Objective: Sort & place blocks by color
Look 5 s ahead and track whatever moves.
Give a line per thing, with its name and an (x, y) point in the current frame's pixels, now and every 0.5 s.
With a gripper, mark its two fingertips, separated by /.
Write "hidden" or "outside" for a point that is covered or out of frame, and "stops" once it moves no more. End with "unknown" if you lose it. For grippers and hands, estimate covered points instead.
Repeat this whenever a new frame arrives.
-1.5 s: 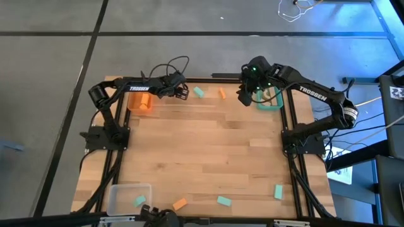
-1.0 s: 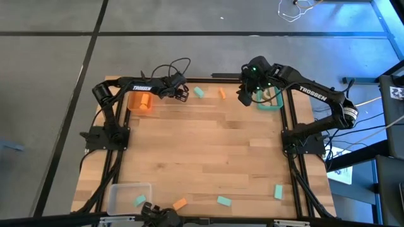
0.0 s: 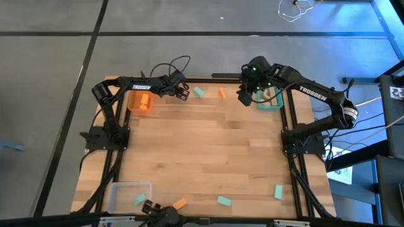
small orange block: hidden hidden hidden hidden (144, 99) (142, 101) (139, 103) (137, 105) stops
robot's left gripper: (175, 89)/(180, 91) (176, 89)/(180, 91) (174, 86)/(177, 88) (150, 87)/(154, 88) (134, 93)/(138, 94) (133, 101)/(138, 102) (134, 100)/(139, 101) (135, 99)/(141, 99) (135, 97)/(140, 98) (135, 101)/(141, 102) (143, 95)/(149, 96)
robot's right gripper: (237, 93)/(239, 88) (237, 93)/(239, 88) (237, 93)/(239, 88) (237, 93)/(239, 88) (233, 102)/(234, 97) (233, 103)/(234, 98) (233, 103)/(234, 98) (233, 103)/(234, 98) (233, 103)/(234, 98) (233, 102)/(233, 97) (231, 91)/(235, 88)

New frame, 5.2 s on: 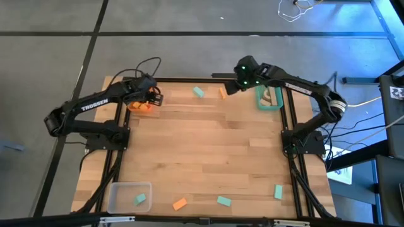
narrow orange block: (222, 93) hidden hidden hidden hidden hidden (190, 105) (187, 109) stops
robot's left gripper: (148, 95)/(154, 97) (154, 99)/(160, 101) (154, 99)/(160, 101) (154, 99)/(160, 101) (155, 99)/(160, 101) (167, 96)/(171, 100) (181, 102)/(182, 106) (181, 105)/(182, 109) (187, 106)/(188, 111) stops
robot's right gripper: (227, 89)/(231, 87) (221, 94)/(226, 92) (221, 94)/(225, 93) (222, 97)/(224, 96) (216, 101)/(218, 100) (203, 101)/(204, 100) (191, 111)/(191, 109) (189, 114)/(189, 112) stops

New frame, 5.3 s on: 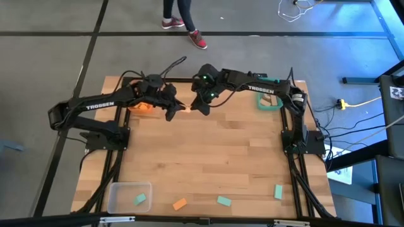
narrow orange block: (186, 108) (162, 96) (147, 95) (142, 94) hidden hidden (140, 93) stops
robot's left gripper: (185, 105)/(185, 107) (156, 92)/(157, 93) (138, 96)/(139, 97) (137, 97)/(140, 98) (139, 96)/(143, 97) (163, 111)/(165, 113) (162, 124)/(163, 128) (162, 133)/(163, 136) (166, 143)/(167, 145) (169, 149)/(170, 151) (167, 152)/(168, 154)
robot's right gripper: (190, 110)/(191, 107) (197, 98)/(198, 94) (200, 99)/(201, 95) (200, 99)/(201, 95) (200, 99)/(201, 95) (204, 102)/(205, 99) (214, 116)/(213, 113) (214, 117)/(213, 114) (211, 115)/(209, 112) stops

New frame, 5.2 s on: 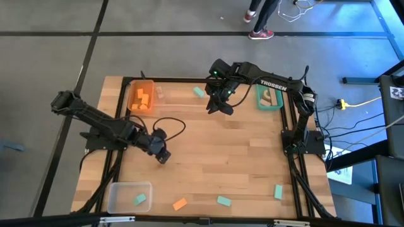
robot's left gripper: (165, 153)/(168, 156) (163, 149)/(166, 156) (167, 158)/(167, 167) (170, 179)/(170, 189) (175, 195)/(176, 205) (180, 197)/(182, 206) (181, 200)/(183, 209) (174, 190)/(177, 199) (173, 182)/(176, 190) (177, 185)/(180, 194) (179, 185)/(182, 193)

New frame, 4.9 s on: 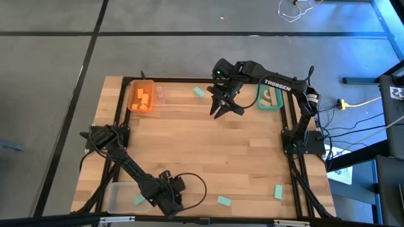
robot's left gripper: (178, 185)/(182, 193) (175, 182)/(179, 189) (177, 182)/(178, 187) (178, 167)/(180, 172) (180, 152)/(183, 156) (185, 136)/(188, 140) (179, 108)/(182, 112) (158, 89)/(162, 91) (148, 92)/(152, 94) (144, 91)/(148, 92) (143, 90)/(149, 92)
robot's right gripper: (214, 119)/(211, 116) (214, 119)/(210, 115) (214, 119)/(210, 115) (215, 118)/(211, 115) (223, 110)/(220, 105) (231, 101)/(229, 96) (234, 105)/(232, 100) (231, 103)/(230, 98) stops

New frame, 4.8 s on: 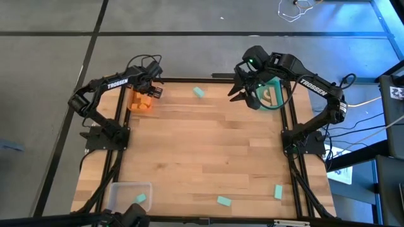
orange rectangular block: (142, 97) (145, 100) (148, 102) stops
robot's left gripper: (143, 91)/(149, 93) (145, 87)/(152, 90) (151, 88)/(156, 92) (153, 90)/(158, 95) (158, 95)/(162, 100) stops
robot's right gripper: (230, 101)/(228, 96) (229, 102)/(227, 96) (216, 85)/(217, 80) (208, 85)/(210, 81) (209, 84)/(210, 82) (206, 84)/(208, 79) (201, 89)/(205, 84) (197, 92)/(202, 88) stops

